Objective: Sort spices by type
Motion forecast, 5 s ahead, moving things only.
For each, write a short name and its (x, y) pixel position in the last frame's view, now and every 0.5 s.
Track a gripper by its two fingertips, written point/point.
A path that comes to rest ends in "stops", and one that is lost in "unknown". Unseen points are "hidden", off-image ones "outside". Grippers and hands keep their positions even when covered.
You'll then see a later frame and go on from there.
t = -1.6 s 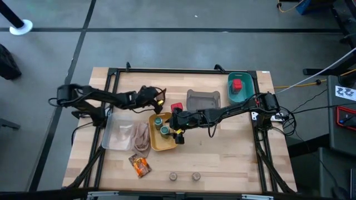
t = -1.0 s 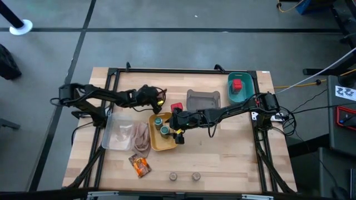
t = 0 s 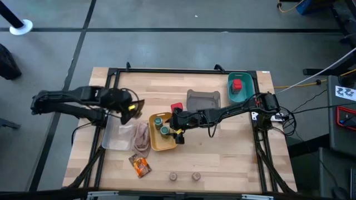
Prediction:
dark brown spice packet: (138, 109) (133, 111) (129, 114) (130, 116) (130, 118) stops
clear plastic container: (119, 132) (119, 131) (120, 129) (120, 126) stops
robot's left gripper: (136, 111)/(136, 111) (128, 118)/(128, 118) (128, 115)/(128, 115) (130, 116)/(130, 116) (131, 120)/(133, 121) (128, 123)/(131, 127) (126, 123)/(129, 127) (126, 122)/(128, 125) stops
robot's right gripper: (166, 134)/(165, 123) (166, 134)/(165, 123) (165, 134)/(165, 122) (165, 134)/(165, 122) (165, 134)/(165, 122) (165, 134)/(165, 122) (170, 127)/(171, 115) (176, 110)/(177, 99) (177, 110)/(177, 100) (178, 112)/(178, 102) (179, 111)/(178, 104)

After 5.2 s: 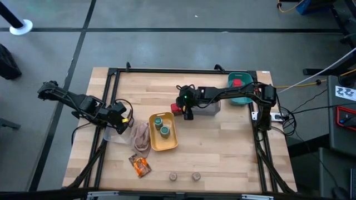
red-lidded spice container: (177, 109) (177, 108) (176, 97) (188, 91) (205, 83) (221, 81) (236, 85) (237, 87) (237, 90) (239, 93) (241, 94)
robot's right gripper: (179, 111)/(178, 104) (179, 110)/(179, 102) (179, 98)/(179, 90) (191, 95)/(192, 86) (209, 89)/(211, 81) (225, 82)/(230, 75) (244, 77)/(253, 73) (247, 78)/(256, 76) (243, 83)/(251, 82) (241, 86)/(250, 85) (241, 86)/(249, 84)

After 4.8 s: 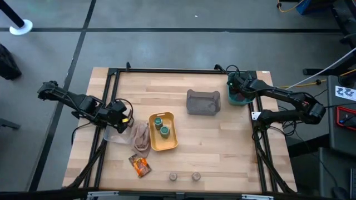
small silver-lidded spice jar: (196, 177) (196, 177) (196, 177) (196, 177) (196, 177) (196, 177) (196, 177) (195, 177) (194, 175) (192, 171) (189, 153)
robot's left gripper: (127, 117)/(130, 121) (127, 117)/(130, 121) (128, 117)/(130, 121) (127, 117)/(130, 121) (124, 126)/(125, 130) stops
robot's right gripper: (241, 86)/(249, 84) (240, 86)/(249, 83) (226, 91)/(234, 87) (209, 112)/(214, 105) (200, 137)/(203, 128) (197, 167)/(198, 157) (200, 178)/(200, 167) (199, 179)/(199, 169) (194, 182)/(194, 172) (189, 175)/(189, 166) (182, 160)/(182, 153)

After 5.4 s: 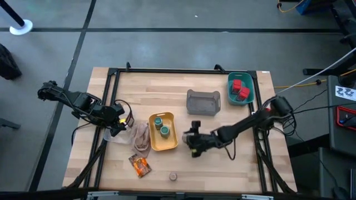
robot's right gripper: (183, 141)/(183, 134) (189, 111)/(190, 104) (193, 101)/(195, 94) (193, 106)/(195, 99) (193, 107)/(195, 99) (192, 103)/(194, 97) (192, 102)/(193, 96) stops

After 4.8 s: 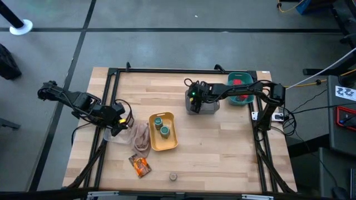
robot's left gripper: (126, 124)/(128, 128) (129, 120)/(130, 124) (129, 119)/(130, 124) (129, 119)/(130, 124) (129, 119)/(130, 124) (138, 130)/(136, 136) (139, 151)/(136, 157) (132, 161)/(129, 167) (136, 158)/(132, 162) stops
robot's right gripper: (192, 101)/(195, 95) (192, 101)/(195, 95) (190, 100)/(194, 94) (190, 101)/(195, 93) (190, 102)/(194, 93) (194, 102)/(198, 93) (189, 109)/(193, 99) (188, 122)/(189, 110) (188, 129)/(188, 117) stops

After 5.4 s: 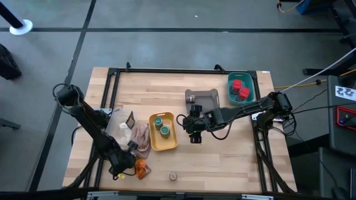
orange spice packet: (140, 167) (135, 162) (128, 149) (123, 139) (123, 138) (123, 137) (119, 137) stops
robot's left gripper: (133, 162)/(133, 163) (126, 156)/(126, 156) (111, 136)/(111, 136) (112, 137)/(112, 137) (111, 140)/(111, 140) (112, 140)/(112, 140) (114, 140)/(114, 140) (111, 142)/(111, 142) (111, 140)/(111, 140) (110, 139)/(113, 141) (121, 129)/(123, 131)

